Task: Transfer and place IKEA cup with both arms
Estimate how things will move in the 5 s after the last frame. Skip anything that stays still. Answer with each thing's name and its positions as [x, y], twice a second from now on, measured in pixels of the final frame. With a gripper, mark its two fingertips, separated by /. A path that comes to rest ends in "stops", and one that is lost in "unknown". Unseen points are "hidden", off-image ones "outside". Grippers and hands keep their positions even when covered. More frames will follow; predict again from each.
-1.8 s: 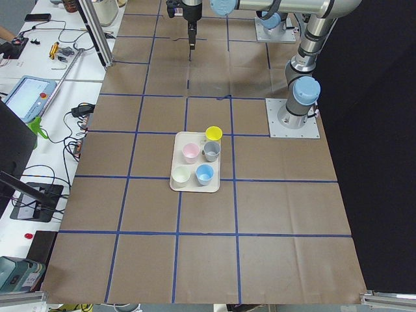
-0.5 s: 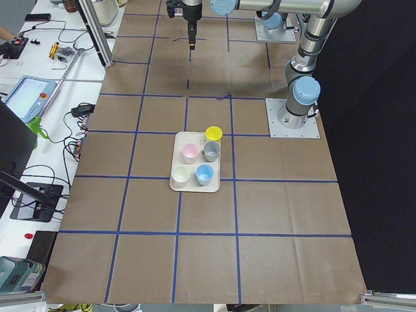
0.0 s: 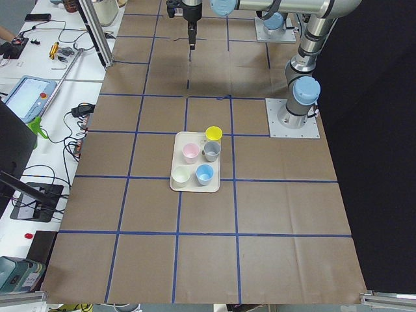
robot's left gripper: [193, 49]/[193, 37] [193, 49]/[193, 37] [194, 50]/[195, 37] [205, 50]/[204, 31] [212, 43]/[210, 22] [205, 26]/[201, 4] [197, 10]/outside [197, 8]/outside [201, 4]/outside [201, 0]/outside outside
robot's right gripper: outside outside outside/[199, 3] outside/[202, 9] stops

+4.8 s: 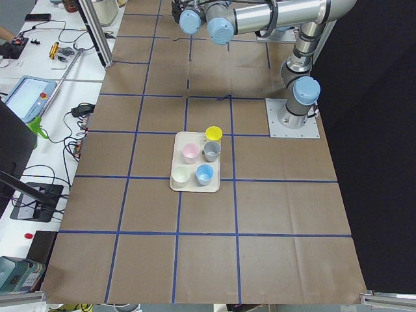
light blue cup: hidden hidden [200, 53] [195, 78] [189, 109] [185, 133] [189, 135] stops
robot's left gripper: outside [202, 2]/[202, 1] [204, 39]/[204, 39] [191, 73]/[191, 73] [182, 109]/[182, 109] [187, 128]/[187, 127] [189, 129]/[189, 128] [189, 131]/[189, 127] [186, 128]/[186, 115] [185, 94]/[186, 81] [187, 58]/[190, 46]
robot's right gripper: outside/[203, 10] outside/[200, 6] outside outside outside stops

